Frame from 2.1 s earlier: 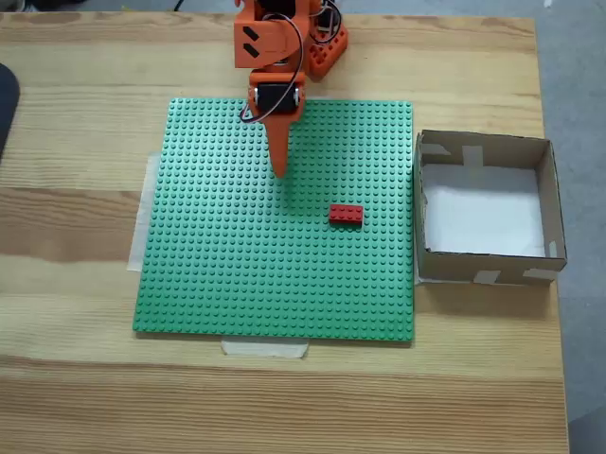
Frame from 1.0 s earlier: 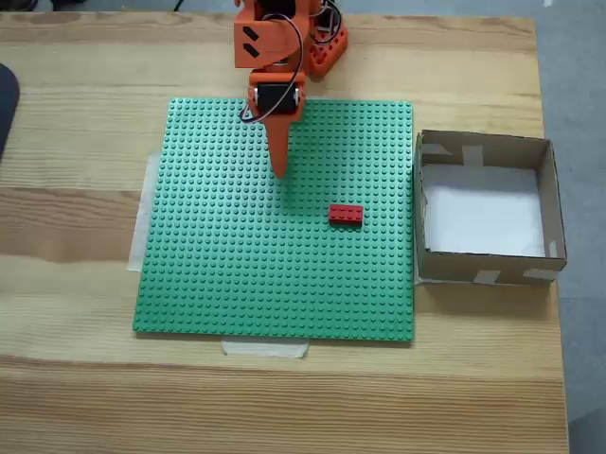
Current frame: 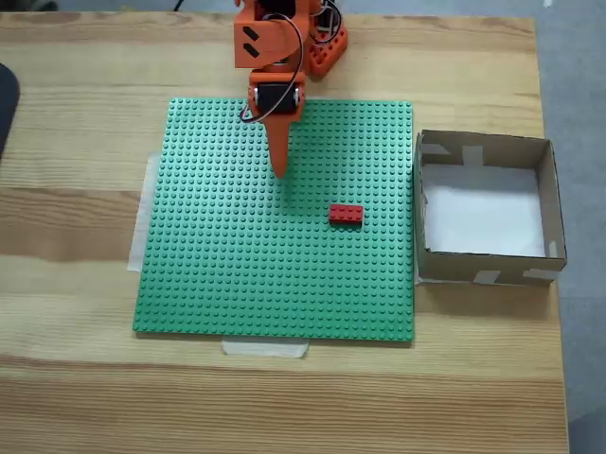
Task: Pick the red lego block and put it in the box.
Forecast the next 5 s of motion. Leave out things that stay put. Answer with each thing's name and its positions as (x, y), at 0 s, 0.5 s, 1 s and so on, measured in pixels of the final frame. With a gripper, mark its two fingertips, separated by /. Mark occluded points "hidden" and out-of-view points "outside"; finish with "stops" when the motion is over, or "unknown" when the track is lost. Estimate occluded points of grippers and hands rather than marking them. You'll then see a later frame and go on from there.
orange robot gripper: (279, 176)/(280, 171) (279, 176)/(280, 171) (279, 176)/(280, 171) (279, 176)/(280, 171) (281, 173)/(281, 168) (281, 165)/(281, 160) (293, 165)/(292, 160) (319, 171)/(317, 166) (333, 186)/(331, 175) (337, 207)/(336, 187) (341, 228)/(340, 199)

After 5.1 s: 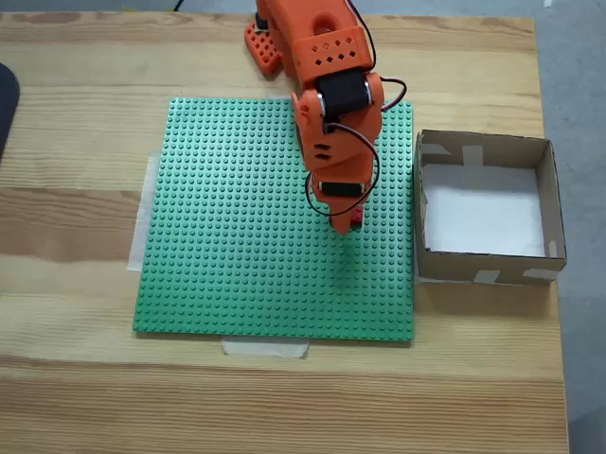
red lego block: (346, 214) (346, 214) (346, 214) (347, 214) (348, 214) (350, 213) (386, 200) (438, 179) (476, 168) (494, 177) (497, 181)
orange robot gripper: (342, 232)/(341, 201) (344, 237)/(342, 206) (345, 238)/(343, 208) (347, 234)/(345, 209) (349, 229)/(347, 208) (351, 224)/(349, 207) (389, 211)/(384, 195) (443, 188)/(436, 173) (483, 178)/(473, 164) (501, 187)/(490, 173) (505, 190)/(494, 176)

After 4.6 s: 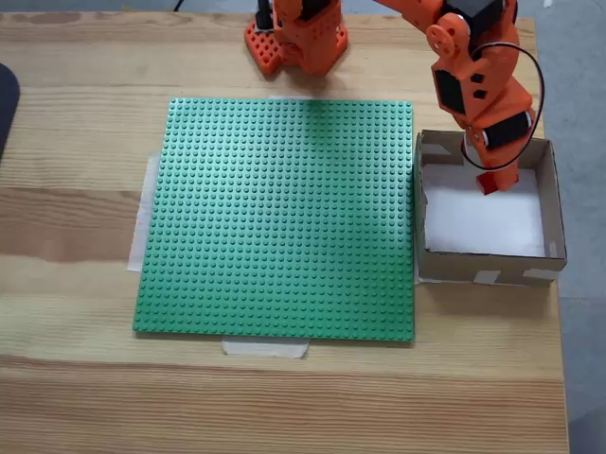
red lego block: (497, 180) (497, 181) (498, 182) (498, 192) (498, 217) (497, 241) (497, 246) stops
orange robot gripper: (505, 189)/(493, 175) (505, 190)/(494, 176) (505, 191)/(494, 176) (497, 188)/(486, 172) (477, 179)/(464, 160) (456, 170)/(442, 147) (385, 159)/(376, 141) (324, 154)/(321, 142) (299, 159)/(298, 150) (284, 164)/(284, 158) (282, 170)/(283, 165)

